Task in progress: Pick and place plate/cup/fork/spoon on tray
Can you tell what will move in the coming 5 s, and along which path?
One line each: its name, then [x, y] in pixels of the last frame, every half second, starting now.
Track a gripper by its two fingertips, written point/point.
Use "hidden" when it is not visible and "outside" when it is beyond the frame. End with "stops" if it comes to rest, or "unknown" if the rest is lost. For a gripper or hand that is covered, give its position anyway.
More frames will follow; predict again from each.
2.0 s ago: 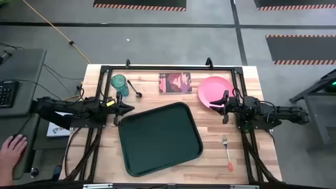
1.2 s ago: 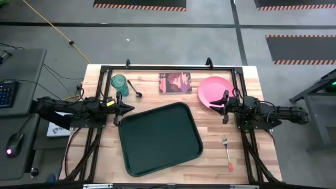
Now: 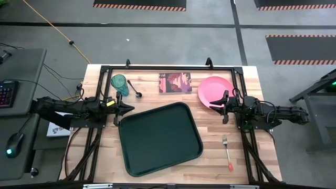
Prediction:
robot's right gripper: [209, 106]/[209, 103] [209, 106]/[209, 103] [209, 106]/[209, 103] [209, 106]/[209, 103] [209, 106]/[209, 103] [209, 107]/[209, 103] [209, 107]/[209, 103] [211, 104]/[211, 101] [221, 102]/[221, 98] [190, 99]/[190, 95] [205, 112]/[206, 110]

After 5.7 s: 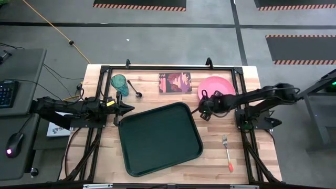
pink plate: [216, 93] [216, 93] [217, 90] [206, 92] [201, 95] [201, 101] [206, 100] [212, 97] stops
robot's right gripper: [204, 108]/[208, 102] [205, 107]/[209, 101] [207, 103]/[208, 103] [201, 103]/[201, 103] [199, 102]/[199, 102] [199, 108]/[199, 108] [203, 114]/[203, 114] [204, 114]/[204, 114] [202, 114]/[202, 114] [200, 115]/[204, 110] [203, 113]/[207, 107]

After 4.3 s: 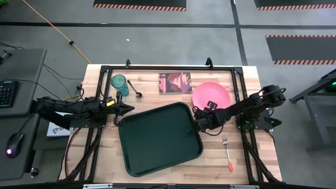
pink plate: [211, 99] [211, 99] [213, 96] [208, 93] [180, 97] [163, 129] [164, 131] stops
robot's right gripper: [200, 116]/[202, 112] [201, 114]/[205, 108] [204, 112]/[206, 108] [202, 105]/[202, 105] [177, 111]/[177, 111] [172, 145]/[172, 145] [171, 147]/[171, 147] [169, 151]/[168, 147] [183, 130]/[182, 126] [185, 120]/[185, 119] [184, 122]/[184, 121]

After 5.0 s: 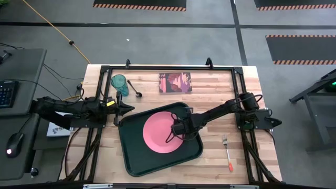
fork with orange handle: [228, 153] [228, 153] [228, 153] [228, 153] hidden hidden hidden hidden hidden hidden [191, 127]
robot's right gripper: [184, 122]/[184, 121] [182, 122]/[182, 122] [207, 123]/[207, 123] [224, 140]/[226, 138] [226, 151]/[233, 148] [225, 148]/[231, 146] [226, 149]/[226, 149] [224, 142]/[224, 142] [198, 129]/[198, 128] [195, 126]/[195, 126] [187, 126]/[187, 126]

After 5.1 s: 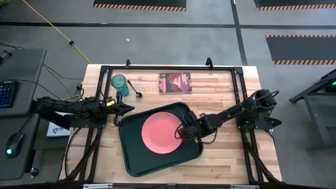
robot's left gripper: [135, 108]/[135, 108] [135, 108]/[135, 108] [135, 108]/[135, 108] [135, 108]/[135, 108] [135, 108]/[135, 108] [135, 109]/[135, 109] [135, 109]/[135, 109] [135, 109]/[135, 109] [135, 109]/[135, 109] [134, 106]/[134, 106] [125, 79]/[128, 83]
robot's right gripper: [186, 124]/[186, 124] [186, 124]/[186, 124] [187, 125]/[187, 124] [185, 125]/[188, 123] [186, 123]/[186, 123] [182, 125]/[182, 125] [177, 127]/[177, 127] [172, 110]/[172, 110] [169, 95]/[170, 94] [180, 92]/[181, 90] [182, 93]/[183, 91]

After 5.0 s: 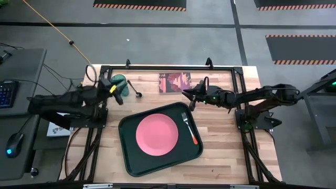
translucent teal cup: [120, 85] [120, 85] [120, 85] [123, 86] [127, 86] [125, 119] [128, 126] stops
robot's left gripper: [125, 79]/[128, 83] [122, 81]/[128, 85] [118, 83]/[124, 87] [119, 88]/[120, 89] [124, 88]/[124, 88] [121, 124]/[121, 124] [127, 133]/[127, 133] [124, 132]/[124, 132] [125, 132]/[125, 134] [126, 131]/[126, 138] [132, 119]/[131, 127]

